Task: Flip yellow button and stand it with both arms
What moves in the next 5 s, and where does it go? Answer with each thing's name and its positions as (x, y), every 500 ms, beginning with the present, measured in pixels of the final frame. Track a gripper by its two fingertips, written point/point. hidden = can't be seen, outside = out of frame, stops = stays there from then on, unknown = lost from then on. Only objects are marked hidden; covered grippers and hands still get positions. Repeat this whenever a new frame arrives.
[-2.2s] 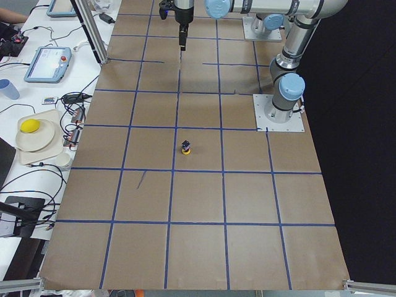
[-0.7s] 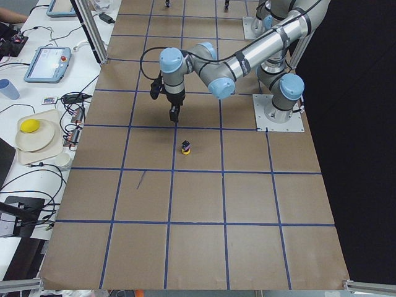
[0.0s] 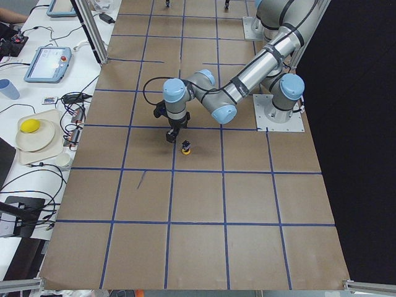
yellow push button with black body: (186, 147) (185, 147) (184, 146) (184, 145) (182, 110) (188, 66) hidden hidden hidden hidden hidden
robot's left gripper: (175, 144)/(185, 130) (179, 154)/(189, 140) (181, 154)/(190, 142) (182, 149)/(186, 143) (180, 114)/(183, 107) (187, 66)/(189, 59) (188, 33)/(189, 24) outside outside outside outside

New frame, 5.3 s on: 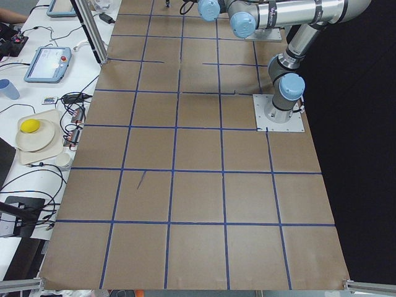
robot's left gripper: outside outside outside outside outside (200, 14)/outside (194, 41)/(195, 23) (184, 57)/(186, 43) (183, 57)/(186, 45) (181, 57)/(184, 45) (178, 57)/(181, 45)

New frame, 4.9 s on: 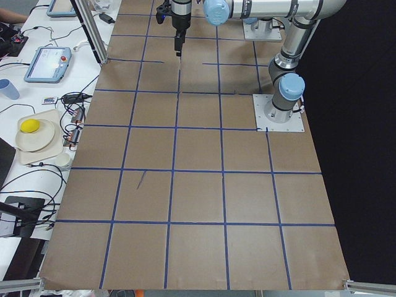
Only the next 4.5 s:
robot's right gripper: outside (197, 1)/(194, 1) (197, 1)/(193, 1) outside outside outside outside outside outside outside

